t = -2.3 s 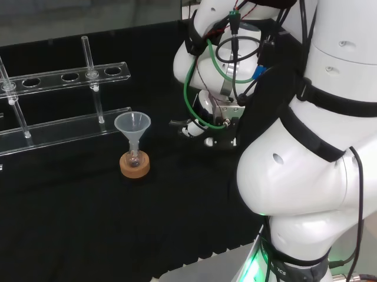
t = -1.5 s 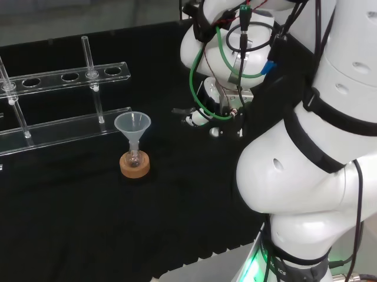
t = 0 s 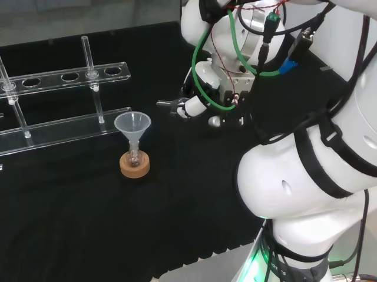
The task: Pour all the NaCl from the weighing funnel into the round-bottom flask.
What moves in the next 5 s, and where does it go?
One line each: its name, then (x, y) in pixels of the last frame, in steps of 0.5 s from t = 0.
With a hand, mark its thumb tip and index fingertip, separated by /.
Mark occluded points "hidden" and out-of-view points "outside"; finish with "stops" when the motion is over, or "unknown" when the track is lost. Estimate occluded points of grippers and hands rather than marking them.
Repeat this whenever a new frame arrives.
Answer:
glass weighing funnel: (173, 107) (161, 112) (153, 117) (150, 119) (151, 114) (148, 111) (150, 112) (154, 113) stops
robot hand: (178, 112)/(180, 102) (168, 117)/(168, 106) (160, 121)/(160, 110) (158, 122)/(158, 112) (158, 118)/(157, 107) (156, 116)/(153, 105) (157, 116)/(154, 105) (160, 118)/(158, 106) stops

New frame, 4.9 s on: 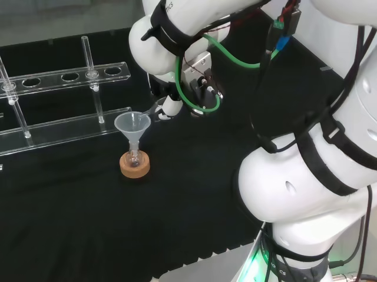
white NaCl powder: (159, 108) (159, 108) (159, 107) (158, 106) (159, 106) (161, 108) (158, 110) (153, 110) (150, 115) (147, 126) (141, 144)
robot's hand: (158, 109) (159, 108) (159, 108) (157, 106) (159, 105) (162, 107) (159, 109) (155, 107) (154, 106) (154, 105) (152, 104)

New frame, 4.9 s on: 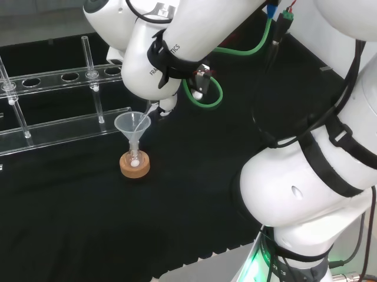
glass weighing funnel: (150, 108) (148, 109) (147, 108) (146, 107) (147, 106) (148, 103) (148, 101) (148, 99) (147, 99) (145, 101) (144, 103)
white NaCl powder: (144, 135) (135, 161) stops
robot hand: (162, 114)/(153, 100) (161, 114)/(151, 100) (160, 113)/(149, 99) (159, 111)/(148, 98) (161, 111)/(149, 97) (162, 107)/(150, 94) (162, 104)/(149, 92) (162, 102)/(149, 90) (161, 102)/(148, 90) (159, 105)/(146, 92) (158, 108)/(145, 95)

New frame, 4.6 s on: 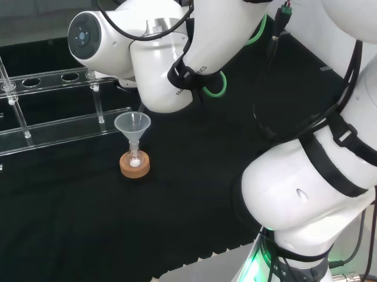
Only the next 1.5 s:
robot's hand: (144, 93) (145, 94) (142, 100) (145, 102)

